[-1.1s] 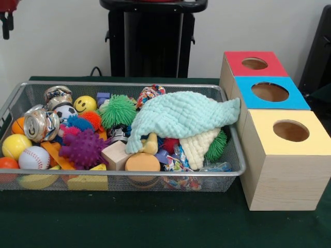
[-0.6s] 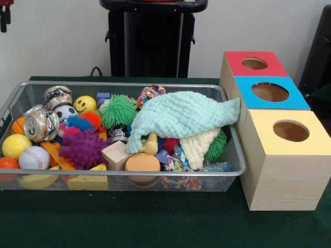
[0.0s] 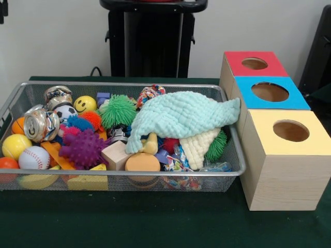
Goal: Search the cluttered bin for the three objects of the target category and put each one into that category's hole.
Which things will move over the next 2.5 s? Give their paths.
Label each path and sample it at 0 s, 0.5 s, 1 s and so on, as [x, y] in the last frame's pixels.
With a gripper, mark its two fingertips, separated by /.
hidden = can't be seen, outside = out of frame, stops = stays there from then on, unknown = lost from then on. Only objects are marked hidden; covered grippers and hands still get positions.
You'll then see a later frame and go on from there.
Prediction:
gripper: outside/[1, 14] [14, 31]/[14, 25] [16, 33]/[16, 26] [19, 35]/[19, 29] [22, 37]/[21, 31] [22, 37]/[22, 31]

